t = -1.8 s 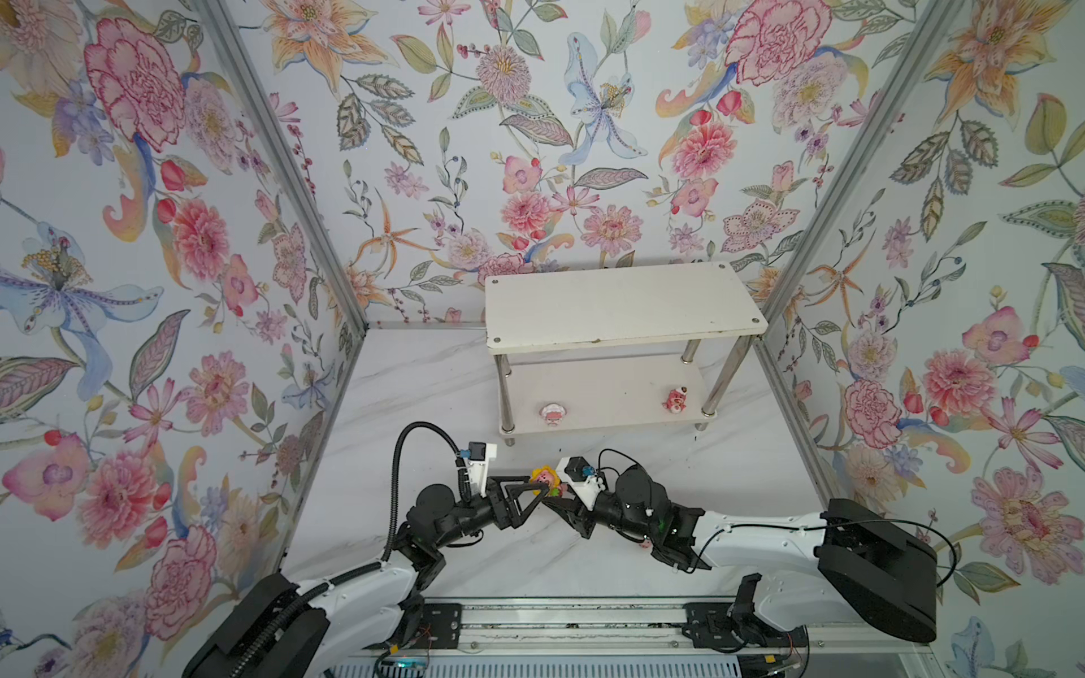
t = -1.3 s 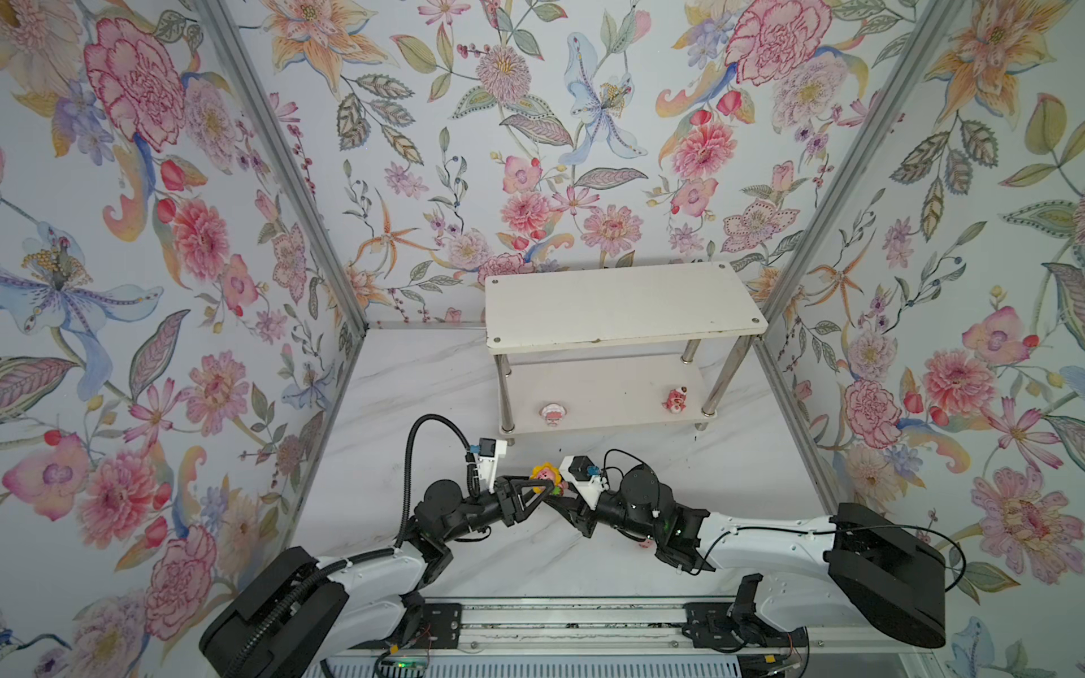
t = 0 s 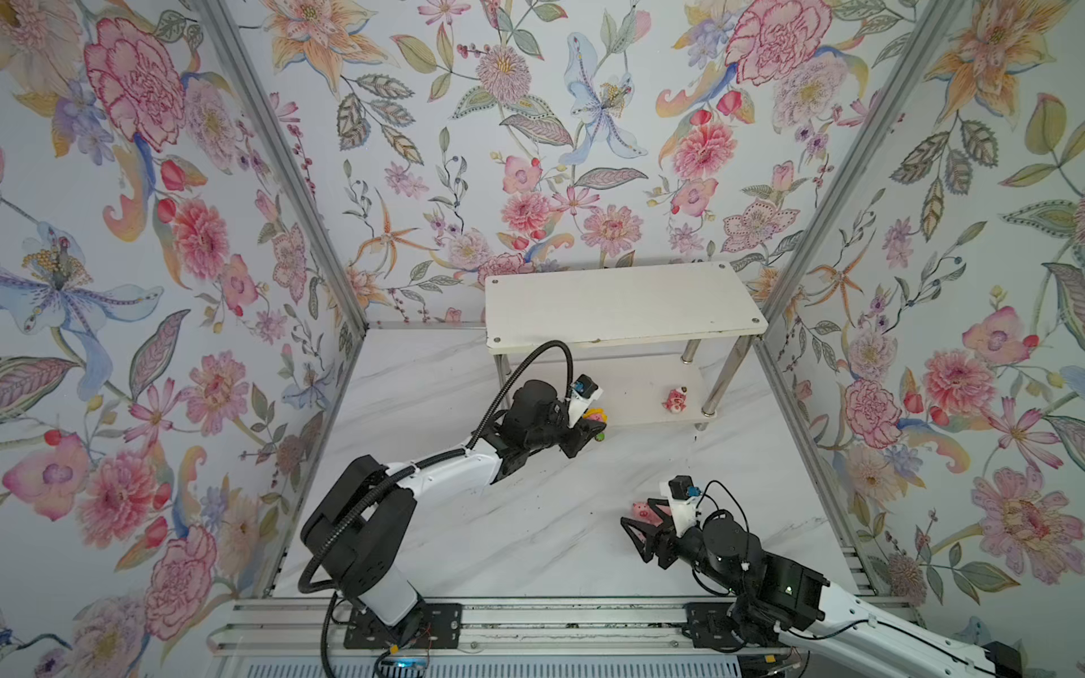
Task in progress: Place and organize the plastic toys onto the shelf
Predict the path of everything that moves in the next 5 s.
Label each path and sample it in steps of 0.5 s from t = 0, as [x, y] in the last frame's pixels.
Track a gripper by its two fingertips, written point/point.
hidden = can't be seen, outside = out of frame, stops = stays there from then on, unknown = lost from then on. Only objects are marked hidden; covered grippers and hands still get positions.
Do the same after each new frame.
yellow flower bear toy: [595, 422] [629, 412] [632, 419] [626, 411] [624, 407] stops
robot's left gripper: [595, 416]/[605, 427] [628, 404]/[635, 418] [630, 412]/[634, 427] [628, 402]/[632, 415] [625, 398]/[629, 411] [624, 388]/[634, 414] [615, 376]/[631, 414] [606, 384]/[629, 427] [585, 428]/[608, 459] [567, 449]/[589, 476] [559, 449]/[579, 471]
robot's right gripper: [622, 521]/[647, 504] [633, 518]/[659, 502] [674, 478]/[706, 477] [680, 477]/[712, 480] [679, 479]/[711, 483] [679, 481]/[711, 484] [678, 480]/[710, 483] [653, 500]/[685, 499] [638, 522]/[667, 516] [631, 509]/[648, 506] [631, 506]/[638, 504]

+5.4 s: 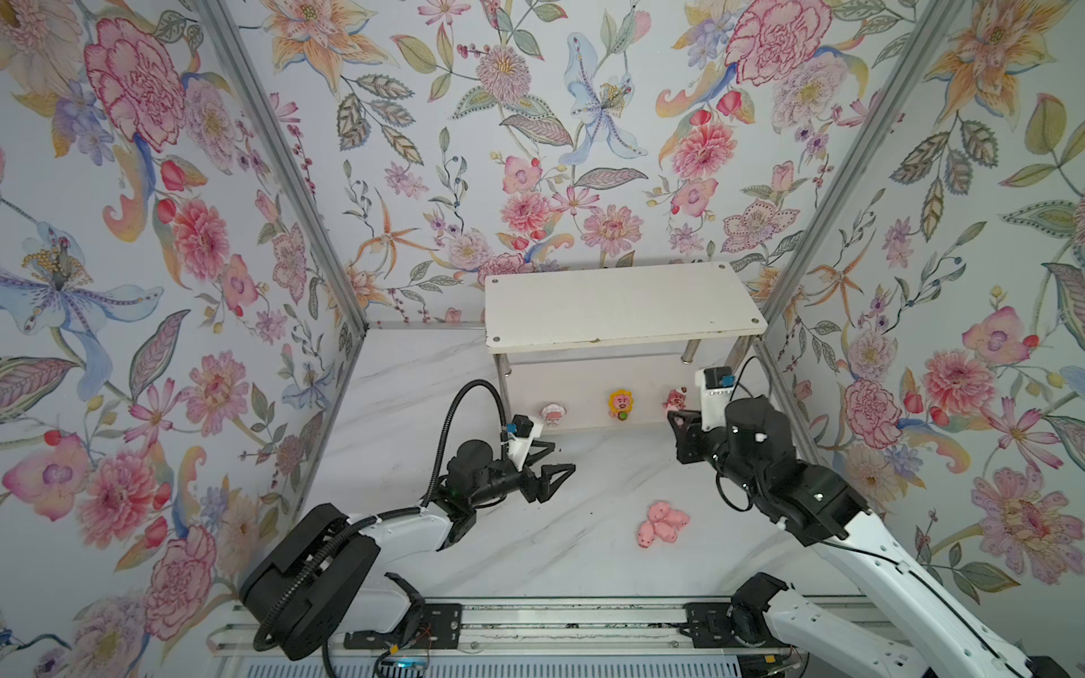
pink pig toy: [681, 422] [744, 303] [726, 312] stops
robot's left gripper: [555, 446]/[574, 467] [556, 450]/[574, 470] [557, 460]/[574, 478] [558, 459]/[575, 476] [558, 459]/[575, 476] [559, 456]/[576, 474] [559, 456]/[576, 474] [559, 454]/[577, 473] [558, 452]/[577, 473] [563, 468]/[582, 490] [569, 484]/[588, 505]
robot's right gripper: [669, 415]/[676, 414] [734, 296]/[743, 296] [715, 308]/[723, 307] [716, 309]/[729, 308] [715, 304]/[726, 303] [711, 304]/[721, 302] [708, 306]/[721, 302] [703, 314]/[729, 307] [733, 307]/[777, 304] [663, 453]/[689, 448] [637, 532]/[658, 529]

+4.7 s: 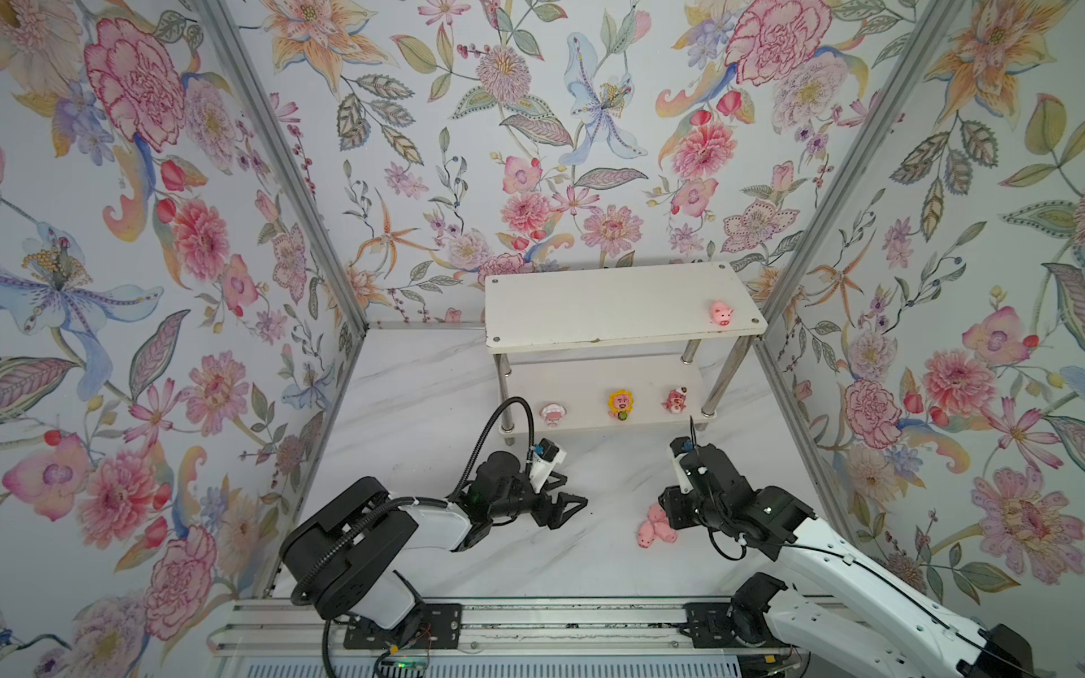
pink pig toy: [644, 534] hidden hidden [643, 429] [675, 336] [683, 309] [678, 313] [674, 316] [671, 317] [665, 318] [660, 319]
robot's right gripper: [659, 501]/[671, 499] [632, 535]/[655, 532] [635, 538]/[650, 536] [628, 480]/[635, 477] [676, 318]/[685, 315] [678, 312]/[687, 309] [668, 316]/[679, 313] [661, 321]/[679, 316] [663, 320]/[676, 317] [655, 323]/[667, 319] [646, 326]/[670, 318]

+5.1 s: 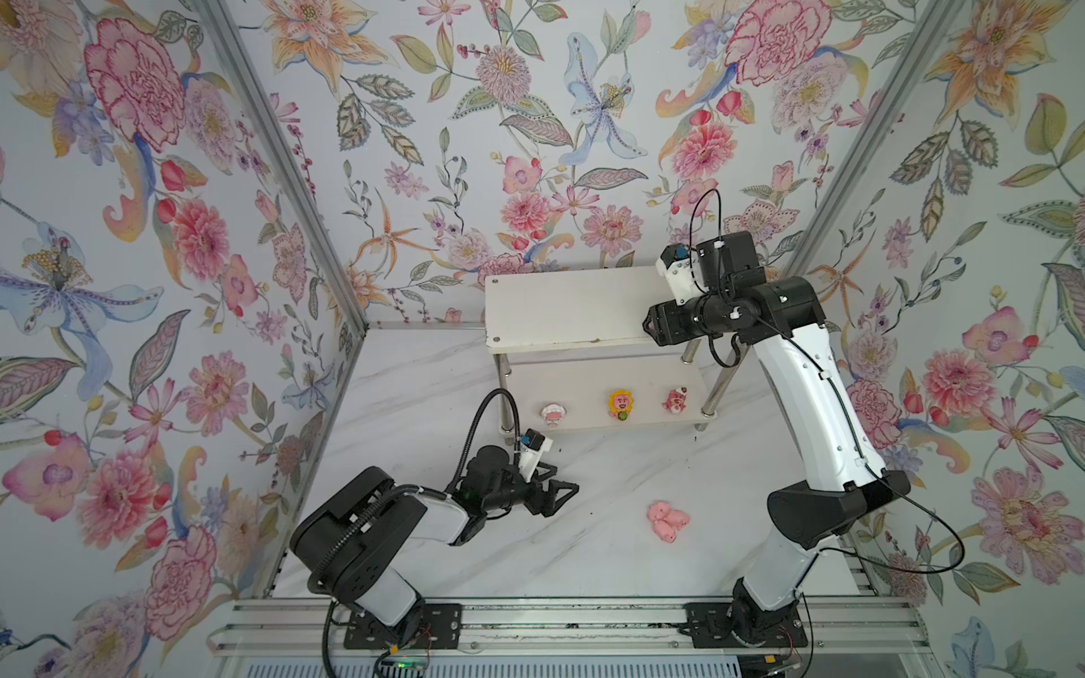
pink pig toy: [658, 510] [658, 510] [658, 510] [658, 510] [658, 510] hidden hidden [637, 520] hidden hidden [614, 524]
robot's left gripper: [557, 470]/[577, 488] [559, 470]/[580, 488] [583, 483]/[605, 504] stops
robot's right gripper: [645, 326]/[673, 317] [678, 356]/[714, 344] [674, 508]/[684, 505] [640, 504]/[664, 503] [608, 518]/[630, 514] [623, 494]/[624, 494] [640, 519]/[640, 519] [618, 550]/[619, 550] [621, 518]/[645, 511] [611, 542]/[636, 534] [601, 541]/[625, 534]

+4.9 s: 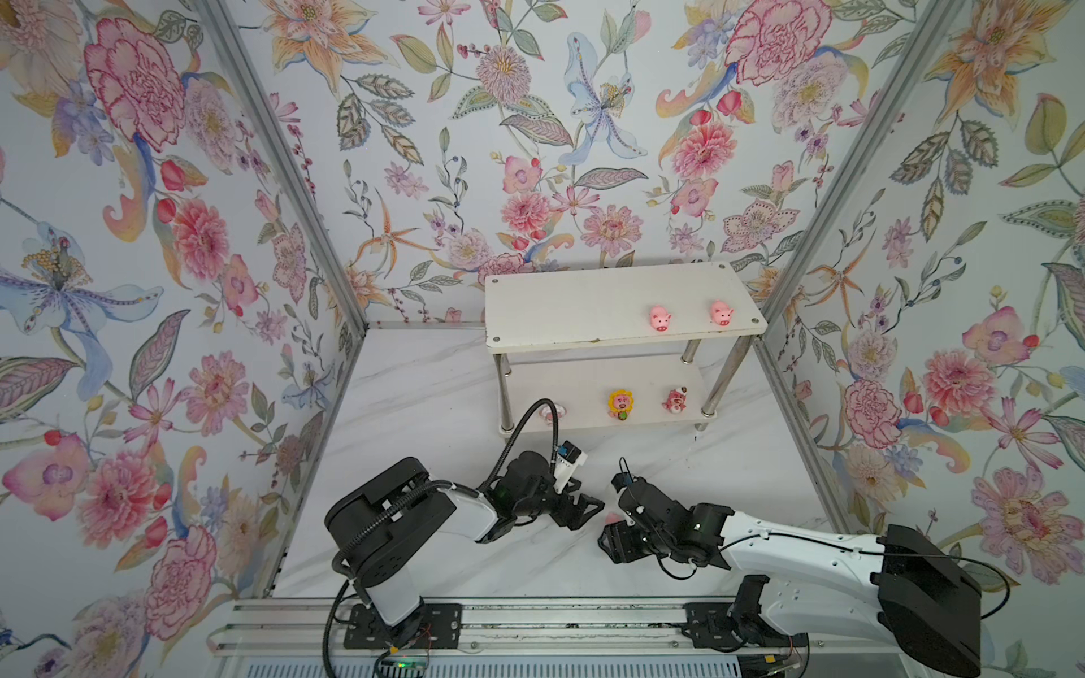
robot's left gripper: [581, 485]/[603, 506] [581, 493]/[607, 518] [602, 523]/[632, 547] [616, 517]/[635, 528] [616, 523]/[637, 534] [612, 522]/[621, 527] [616, 378]/[628, 381] [602, 301]/[613, 303] [609, 300]/[619, 302] [611, 309]/[624, 312] [595, 312]/[624, 318]
robot's right gripper: [600, 543]/[624, 536] [610, 516]/[632, 511] [641, 494]/[659, 493] stops

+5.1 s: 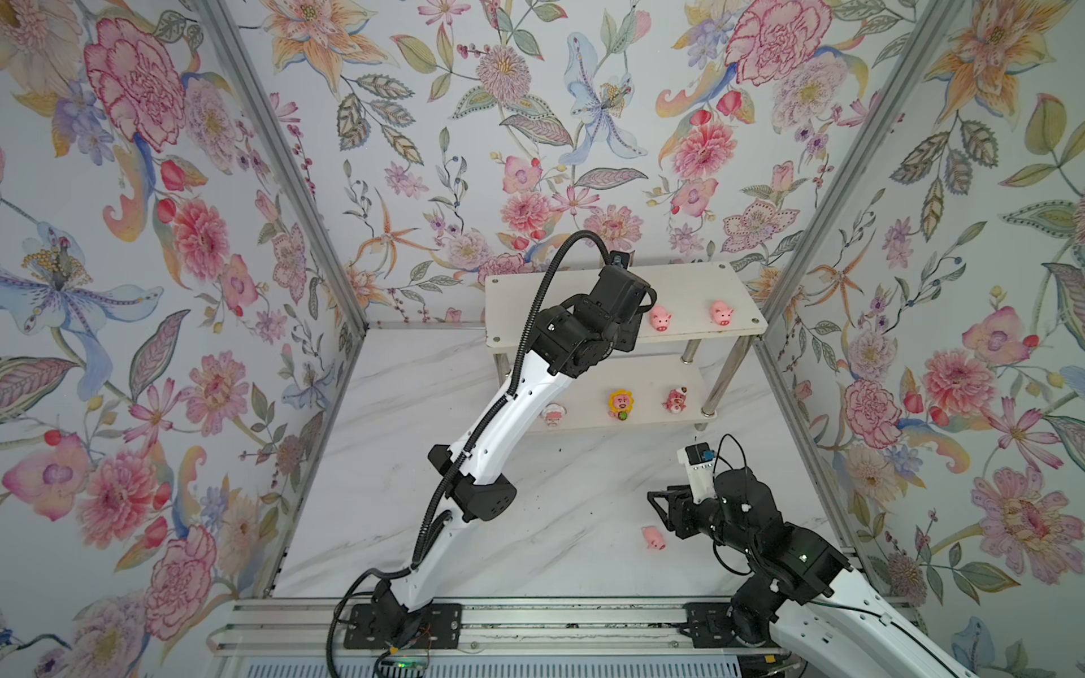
robot's left gripper: [591, 311]/[626, 318] [557, 288]/[599, 295] [519, 294]/[564, 302] [388, 374]/[426, 368] [462, 415]/[494, 415] [493, 458]/[519, 460] [501, 482]/[525, 486] stops
robot's right gripper: [648, 496]/[666, 491] [647, 497]/[666, 491] [647, 497]/[666, 492] [647, 497]/[666, 493] [644, 502]/[665, 497] [642, 434]/[664, 429] [599, 347]/[629, 336] [581, 335]/[611, 323] [590, 329]/[616, 320] [593, 327]/[611, 321] [605, 325]/[625, 318]

